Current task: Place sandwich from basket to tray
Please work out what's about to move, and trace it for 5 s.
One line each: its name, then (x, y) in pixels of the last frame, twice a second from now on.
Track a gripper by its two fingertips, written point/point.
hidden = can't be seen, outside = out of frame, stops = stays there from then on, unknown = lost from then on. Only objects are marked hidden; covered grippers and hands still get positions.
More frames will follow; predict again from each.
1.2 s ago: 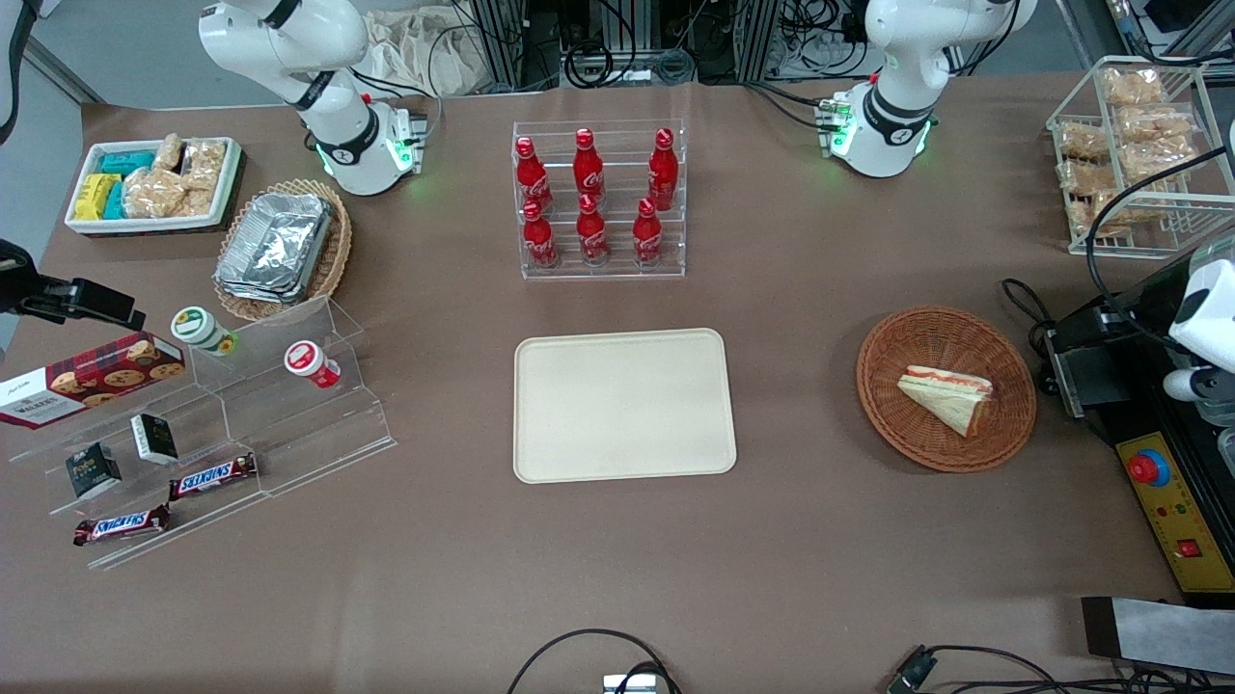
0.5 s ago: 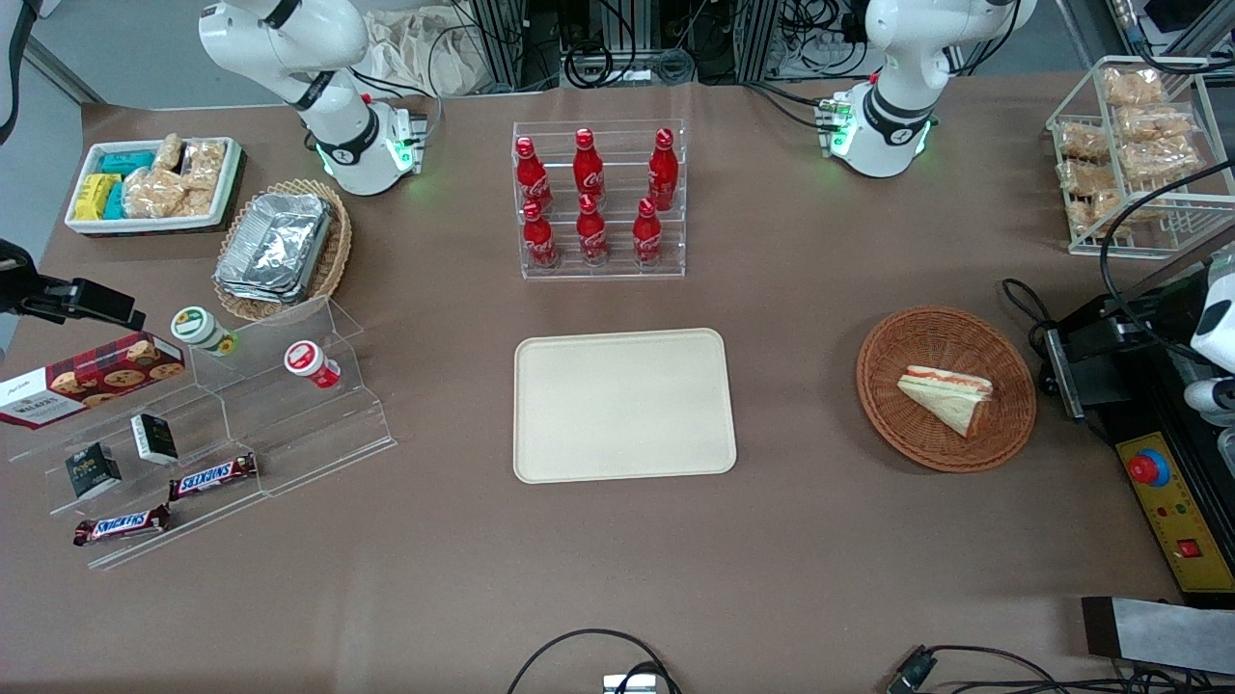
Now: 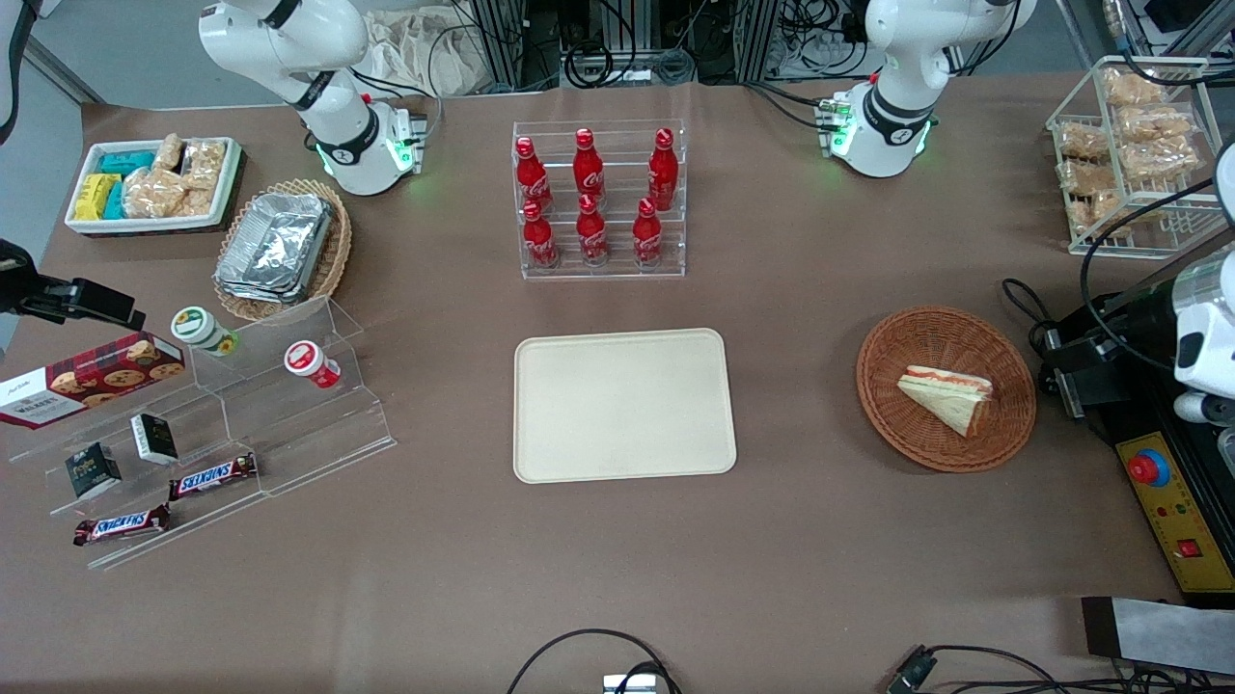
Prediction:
wrapped triangular sandwich: (949, 397) (949, 397) (949, 397) (949, 397) (949, 397) (966, 386) (986, 361) (881, 358) (745, 386) (700, 406) (695, 411)
gripper: (1050, 360)/(1110, 328) (1012, 393)/(1055, 352) (974, 407)/(1010, 368) (952, 418)/(985, 382) (949, 415)/(976, 385) (971, 403)/(983, 391) (1030, 370)/(1042, 364) (880, 355)/(894, 354) (728, 390)/(740, 390) (697, 404)/(708, 404) (686, 410)/(696, 411)

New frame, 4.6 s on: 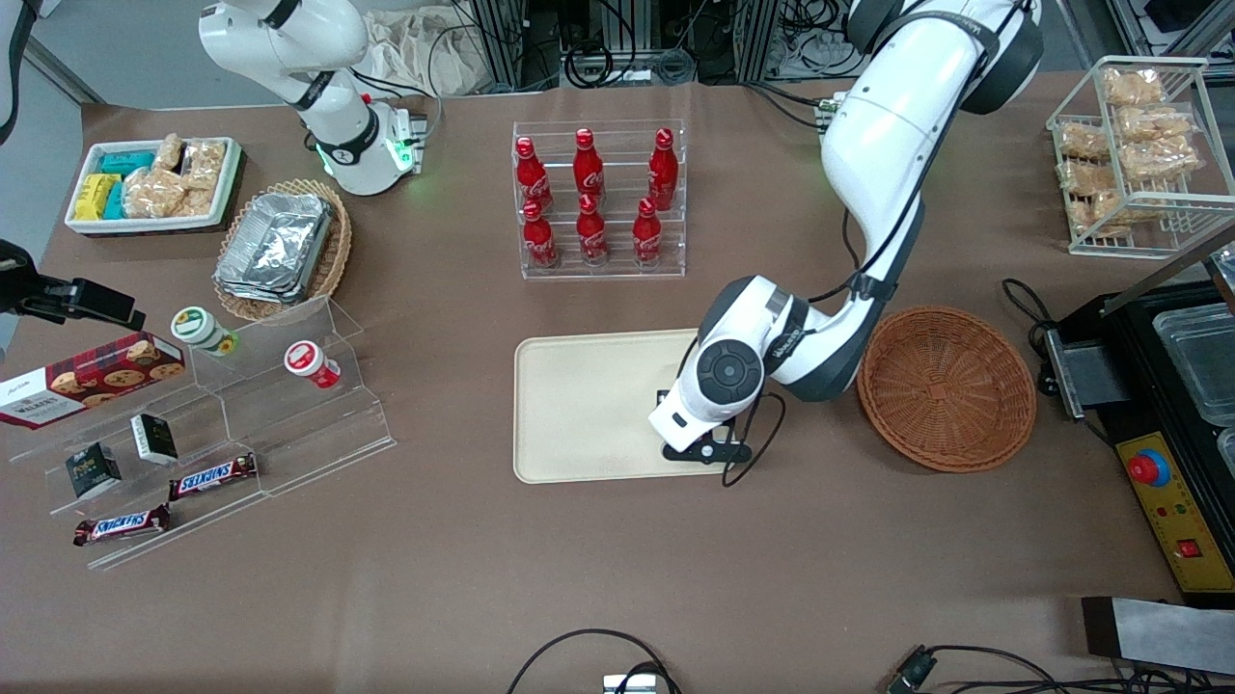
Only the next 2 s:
gripper: (690, 407)/(701, 407) (686, 411)/(698, 411) (721, 382)/(772, 380) (864, 351)/(932, 342) (1019, 326)/(1092, 322)

